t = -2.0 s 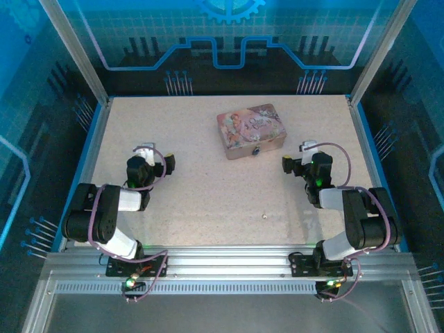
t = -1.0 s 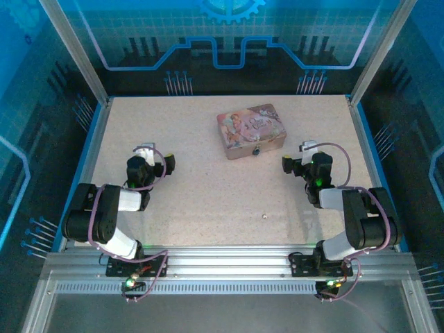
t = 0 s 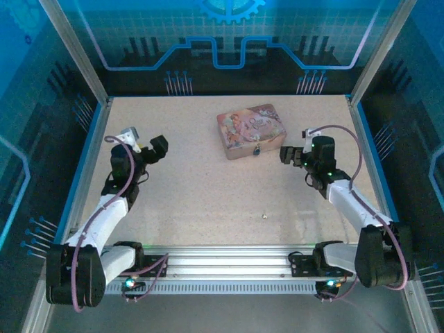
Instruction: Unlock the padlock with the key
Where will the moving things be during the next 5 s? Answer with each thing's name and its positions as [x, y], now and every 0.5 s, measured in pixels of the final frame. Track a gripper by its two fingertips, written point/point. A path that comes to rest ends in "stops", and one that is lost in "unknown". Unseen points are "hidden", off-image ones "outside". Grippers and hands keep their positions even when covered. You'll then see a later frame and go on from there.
small silver key: [264, 216] [264, 216] [264, 216] hidden hidden hidden hidden hidden hidden [239, 193] hidden
robot's left gripper: [141, 145]/[161, 137] [175, 166]/[190, 158] [198, 181]/[213, 174] [204, 184]/[219, 177] [204, 184]/[219, 177] [204, 184]/[219, 177] [203, 183]/[218, 176] [210, 178]/[220, 177] [229, 180]/[232, 181] [231, 181]/[234, 184] [215, 176]/[221, 180]
robot's right gripper: [285, 148]/[309, 149] [268, 176]/[284, 176] [261, 209]/[274, 209] [263, 212]/[273, 213] [264, 216]/[270, 216] [264, 216]/[268, 216] [265, 216]/[266, 216] [255, 202]/[256, 202] [240, 193]/[240, 192] [239, 189]/[239, 189] [248, 202]/[249, 202]

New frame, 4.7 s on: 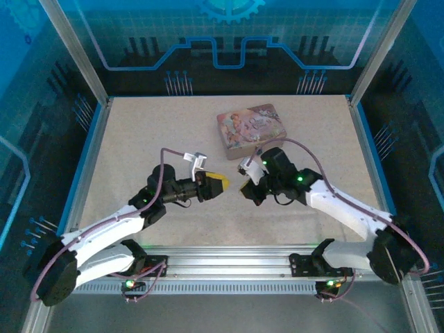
small silver key: [241, 191] hidden hidden hidden hidden hidden hidden hidden [242, 212] [240, 208] [236, 202]
robot's left gripper: [225, 178]/[229, 182] [213, 178]/[219, 182] [213, 179]/[219, 183] [212, 178]/[219, 183] [212, 178]/[219, 183] [212, 178]/[219, 183] [212, 178]/[219, 183] [212, 178]/[219, 183] [212, 178]/[219, 183] [212, 178]/[219, 183] [214, 176]/[221, 178]
robot's right gripper: [242, 190]/[242, 190] [246, 208]/[247, 207] [245, 211]/[249, 206] [246, 208]/[253, 204] [242, 210]/[249, 207] [242, 212]/[248, 209] [243, 213]/[249, 209] [244, 213]/[250, 210] [246, 212]/[248, 210] [244, 209]/[244, 209] [241, 203]/[241, 203]

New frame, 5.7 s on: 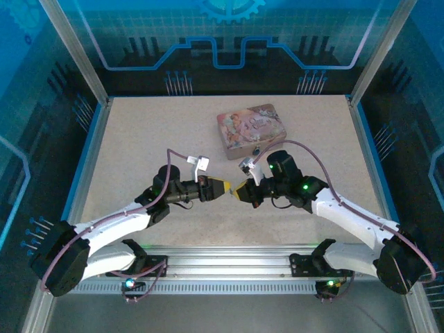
small silver key: [231, 192] [229, 191] [228, 191] [228, 190] [228, 189] [228, 188] [230, 187] [239, 187] [250, 188] [260, 189] [262, 190]
robot's left gripper: [226, 183]/[230, 185] [228, 184]/[230, 186] [229, 184]/[229, 184] [229, 184]/[229, 184] [228, 183]/[228, 183] [227, 182]/[227, 182] [225, 181]/[228, 182] [211, 167]/[224, 169] [196, 155]/[216, 150] [199, 157]/[220, 149] [205, 150]/[225, 142]
robot's right gripper: [234, 192]/[235, 192] [232, 190]/[232, 190] [231, 190]/[233, 188] [229, 189]/[232, 186] [227, 192]/[230, 189] [229, 191]/[229, 190] [232, 190]/[232, 190] [245, 190]/[246, 190] [258, 190]/[258, 190] [264, 194]/[265, 194] [264, 197]/[265, 197]

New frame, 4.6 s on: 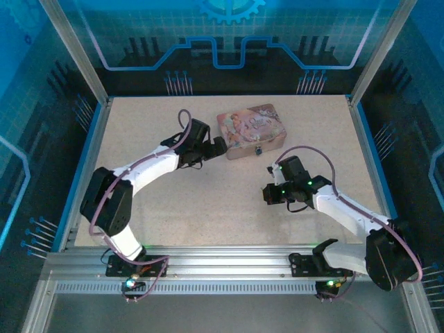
small silver key: [262, 189] [261, 190] [261, 190] [264, 189] [269, 187] [271, 187] [268, 189] [265, 189] [262, 190] [256, 189] [256, 189]
pink illustrated tin box: [252, 131] [252, 131] [253, 130] [253, 130] [247, 136] [237, 142] [230, 147] [225, 150] [225, 150] [225, 150] [227, 146]
small metal padlock: [258, 150] [258, 150] [257, 149] [257, 149] [253, 155] [245, 162] [236, 168] [227, 171] [227, 171] [228, 171] [226, 168]
robot's left gripper: [200, 156]/[221, 148] [206, 149]/[227, 141] [215, 147]/[233, 139] [215, 148]/[232, 140] [208, 155]/[226, 148] [199, 163]/[217, 156] [185, 169]/[204, 160] [178, 168]/[198, 159] [184, 174]/[202, 168] [203, 180]/[218, 174] [206, 166]/[219, 161]
robot's right gripper: [265, 195]/[265, 195] [264, 197]/[264, 197] [264, 197]/[264, 197] [267, 196]/[268, 196] [273, 193]/[273, 193] [274, 194]/[274, 194] [273, 195]/[274, 195] [266, 194]/[266, 194] [262, 194]/[262, 194] [257, 193]/[257, 193] [257, 194]/[257, 193]

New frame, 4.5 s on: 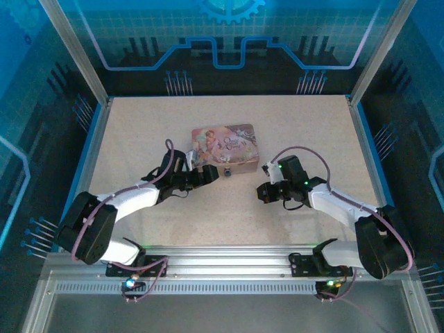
small silver key: [256, 189] [256, 189] [252, 181] [244, 166] [233, 142] [231, 142] [230, 145] [230, 149] stops
robot's left gripper: [203, 180]/[218, 174] [206, 167]/[219, 161] [203, 159]/[217, 155] [192, 165]/[206, 163] [197, 176]/[211, 174] [201, 178]/[215, 177] [203, 176]/[217, 175] [206, 180]/[220, 181] [212, 176]/[226, 178] [218, 174]/[231, 177] [220, 173]/[231, 176]
robot's right gripper: [257, 193]/[257, 193] [257, 194]/[257, 193] [255, 191]/[255, 191] [246, 170]/[246, 169] [234, 146]/[234, 146] [230, 147]/[230, 147] [230, 150]/[230, 150] [230, 156]/[230, 156] stops

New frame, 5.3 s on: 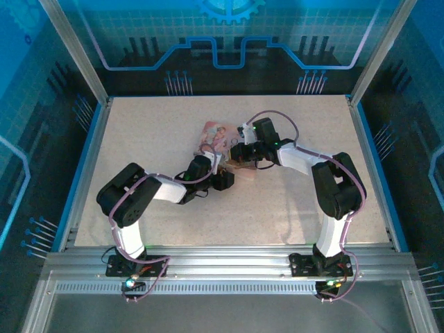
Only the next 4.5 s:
small silver key: [229, 150] [229, 150] [229, 152] [232, 158] [243, 170] [243, 189] [237, 194] [235, 192] [234, 189] [235, 188]
pink illustrated tin box: [228, 151] [228, 151] [228, 151] [229, 153] [231, 156] [231, 157] [230, 160] [227, 159] [225, 158] [222, 159]
robot's left gripper: [224, 174]/[233, 176] [225, 174]/[232, 176] [225, 175]/[230, 176] [226, 177]/[231, 177] [228, 179]/[232, 178] [228, 181]/[232, 181] [226, 185]/[229, 184] stops
robot's right gripper: [230, 156]/[230, 156] [230, 156]/[230, 156] [230, 156]/[230, 156] [230, 159]/[230, 159] [244, 168]/[245, 168] [245, 195]/[245, 195] [239, 195]/[239, 195] [237, 193]/[237, 193] [236, 191]/[236, 191] [236, 186]/[236, 186]

